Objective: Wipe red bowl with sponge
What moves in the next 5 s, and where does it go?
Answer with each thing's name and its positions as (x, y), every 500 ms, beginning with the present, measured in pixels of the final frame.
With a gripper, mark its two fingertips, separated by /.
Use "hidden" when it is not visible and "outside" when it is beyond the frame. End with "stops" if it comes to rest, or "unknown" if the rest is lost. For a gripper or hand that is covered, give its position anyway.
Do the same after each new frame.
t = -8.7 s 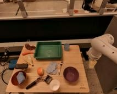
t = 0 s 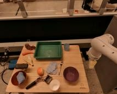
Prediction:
robot's right gripper: (90, 68)/(87, 55) (88, 66)/(83, 53) (85, 66)/(79, 53) (84, 66)/(76, 53) (81, 66)/(72, 53) (76, 65)/(65, 54) (71, 65)/(60, 55) (67, 66)/(56, 56) (63, 66)/(50, 58) (59, 66)/(46, 59) (55, 65)/(42, 61)

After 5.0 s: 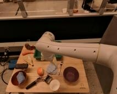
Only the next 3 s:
robot's right gripper: (55, 65)/(42, 61) (50, 66)/(36, 63) (46, 67)/(32, 65) (41, 68)/(26, 67) (37, 69)/(22, 70) (34, 71)/(19, 72) (33, 74)/(18, 75)

